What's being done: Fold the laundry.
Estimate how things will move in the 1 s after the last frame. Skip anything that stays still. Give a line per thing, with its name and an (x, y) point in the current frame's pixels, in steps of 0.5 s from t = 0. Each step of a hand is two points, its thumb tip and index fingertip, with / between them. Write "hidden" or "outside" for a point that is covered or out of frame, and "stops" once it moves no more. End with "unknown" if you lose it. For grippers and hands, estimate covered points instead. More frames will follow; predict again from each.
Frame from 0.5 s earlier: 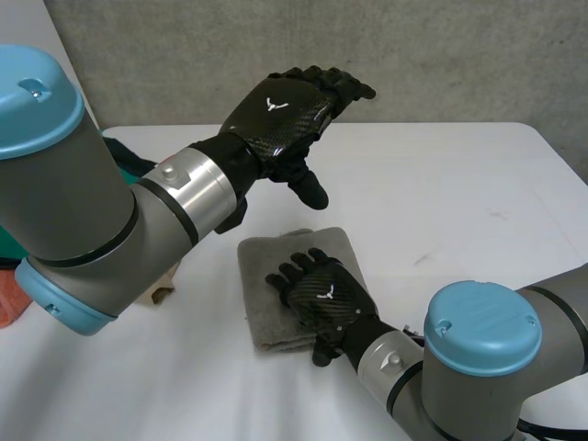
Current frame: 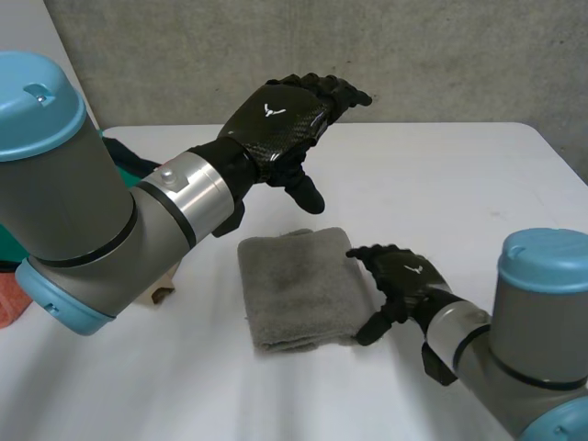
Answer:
grey folded towel: (302, 289) (302, 289) (378, 240)
right black robot hand: (362, 340)/(348, 255) (348, 350)/(344, 268) (424, 227)/(425, 202)

